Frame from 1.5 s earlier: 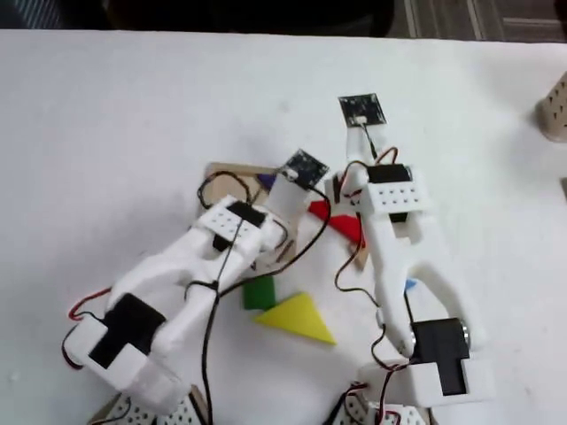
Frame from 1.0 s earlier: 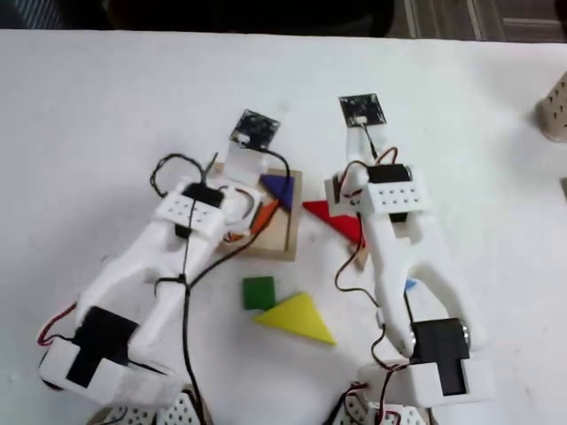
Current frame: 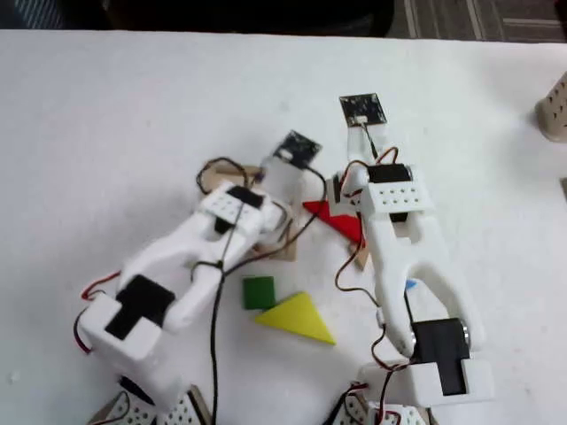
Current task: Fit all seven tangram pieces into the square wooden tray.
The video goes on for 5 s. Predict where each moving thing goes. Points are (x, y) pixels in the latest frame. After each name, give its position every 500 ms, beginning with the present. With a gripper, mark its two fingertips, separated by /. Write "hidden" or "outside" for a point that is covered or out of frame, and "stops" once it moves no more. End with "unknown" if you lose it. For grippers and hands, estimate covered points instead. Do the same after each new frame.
orange parallelogram: hidden hidden hidden (239, 211) (260, 214) (278, 221) stops
left gripper: (254, 214)/(268, 222) (240, 210)/(253, 216) (226, 205)/(238, 210) (220, 205)/(231, 208) (241, 210)/(252, 214) (258, 216)/(270, 221) (259, 220)/(271, 225) (231, 209)/(243, 213) (193, 193)/(205, 195) (181, 188)/(192, 189) (181, 188)/(192, 189)
right gripper: (347, 214)/(365, 212) (348, 214)/(366, 212) (349, 214)/(367, 212) (350, 214)/(368, 212) (350, 214)/(368, 212) (350, 214)/(368, 212) (350, 214)/(368, 212) (354, 216)/(371, 214) (361, 243)/(382, 242) (353, 258)/(380, 258) (347, 252)/(375, 253)

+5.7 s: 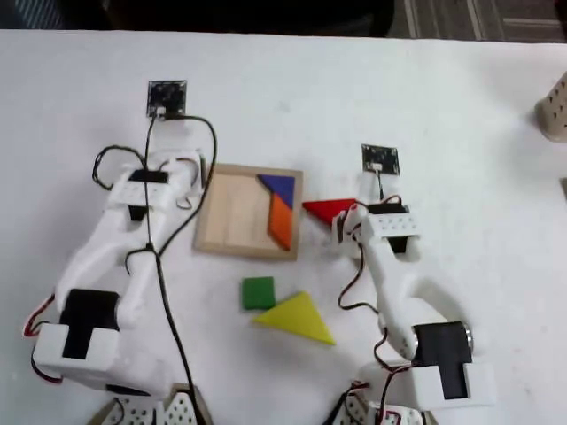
small tan triangle: (361, 254) (365, 254) hidden hidden hidden hidden (258, 204) (258, 204) hidden hidden hidden
left gripper: (181, 188)/(192, 189) (181, 188)/(192, 189) (179, 188)/(190, 189) (172, 185)/(184, 186) (161, 184)/(173, 183) (176, 195)/(187, 195) (197, 209)/(209, 211) (223, 219)/(235, 222) (241, 219)/(252, 224) (245, 216)/(256, 220) (245, 212)/(257, 216)
right gripper: (349, 249)/(375, 251) (358, 249)/(378, 251) (364, 249)/(384, 250) (314, 223)/(334, 220) (261, 209)/(280, 204) (272, 203)/(292, 198) (301, 199)/(321, 195) (317, 213)/(338, 211) (337, 213)/(357, 212) (343, 213)/(364, 212) (346, 213)/(366, 212)

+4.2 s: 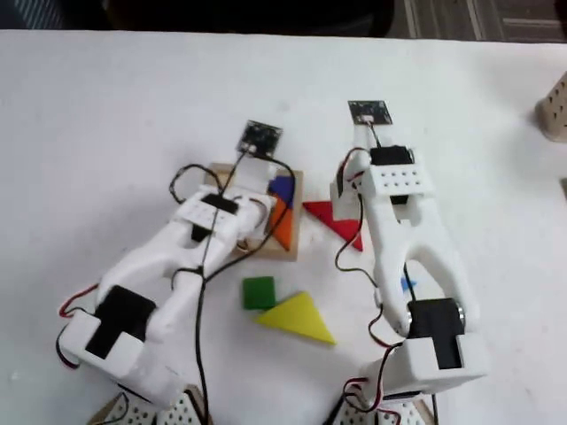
left gripper: (245, 219)/(256, 223) (245, 214)/(256, 219) (245, 210)/(257, 214) (250, 207)/(261, 212) (241, 218)/(252, 222) (242, 222)/(253, 227) (252, 219)/(263, 224) (236, 214)/(247, 218) (191, 201)/(203, 202) (147, 188)/(159, 186) (144, 185)/(156, 183)
right gripper: (342, 213)/(362, 212) (344, 213)/(365, 212) (347, 213)/(367, 212) (349, 212)/(369, 212) (349, 212)/(369, 212) (349, 212)/(369, 212) (349, 212)/(369, 212) (337, 224)/(358, 222) (306, 253)/(329, 247) (276, 282)/(300, 272) (257, 293)/(284, 283)

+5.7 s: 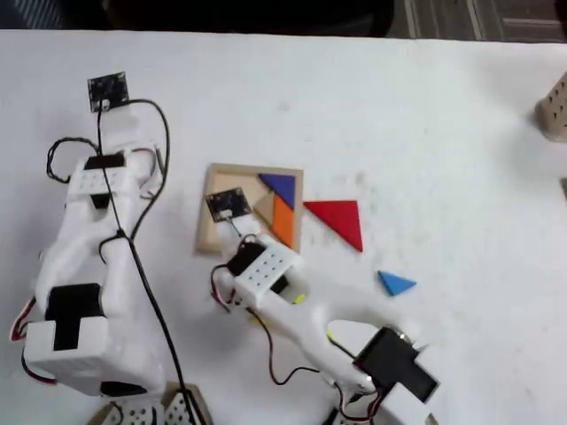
right gripper: (244, 298)/(276, 289) (244, 297)/(276, 288) (245, 295)/(276, 287) (245, 294)/(274, 281) (248, 295)/(276, 282) (250, 299)/(279, 286) (253, 285)/(282, 273) (249, 255)/(279, 245) (239, 225)/(269, 213) (232, 202)/(260, 187) (230, 201)/(254, 179)

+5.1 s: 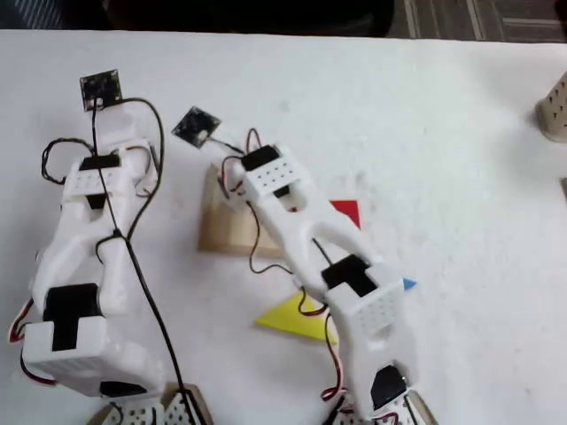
left gripper: (138, 182)/(150, 180) (145, 183)/(157, 181) (167, 193)/(179, 193) (206, 219)/(218, 221) (222, 204)/(234, 206) (231, 199)/(242, 202) (225, 189)/(237, 192) (212, 178)/(223, 179) (225, 177)/(237, 178) (235, 180)/(247, 182) (232, 178)/(244, 181)
right gripper: (230, 202)/(252, 178) (257, 196)/(279, 179) (278, 200)/(299, 189) (298, 191)/(313, 185) (303, 189)/(315, 185) (306, 188)/(318, 183) stops

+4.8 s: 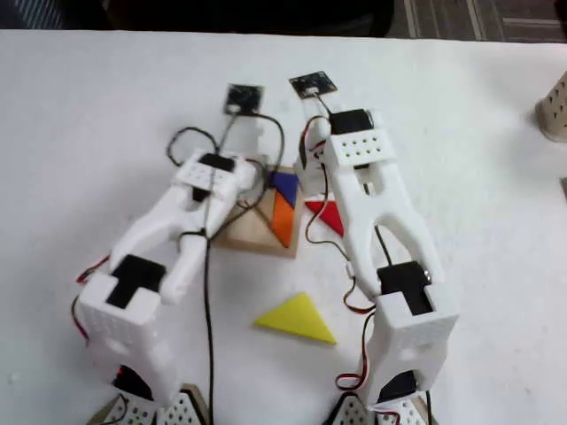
green square: (245, 193) (245, 195) (248, 192) (250, 189) (256, 186) (263, 184) stops
left gripper: (237, 180)/(249, 182) (225, 176)/(237, 178) (226, 180)/(238, 182) (227, 183)/(239, 185) (233, 184)/(244, 187) (240, 183)/(252, 186) (236, 190)/(248, 195) (219, 197)/(230, 203) (202, 191)/(214, 195) (195, 191)/(207, 195) (186, 189)/(203, 194)
right gripper: (307, 186)/(320, 182) (307, 186)/(320, 182) (307, 186)/(320, 182) (307, 186)/(320, 182) (308, 186)/(320, 182) (309, 186)/(321, 182) (316, 189)/(327, 186) (342, 215)/(355, 213) (379, 262)/(393, 262) (392, 288)/(408, 282) (385, 292)/(404, 274)

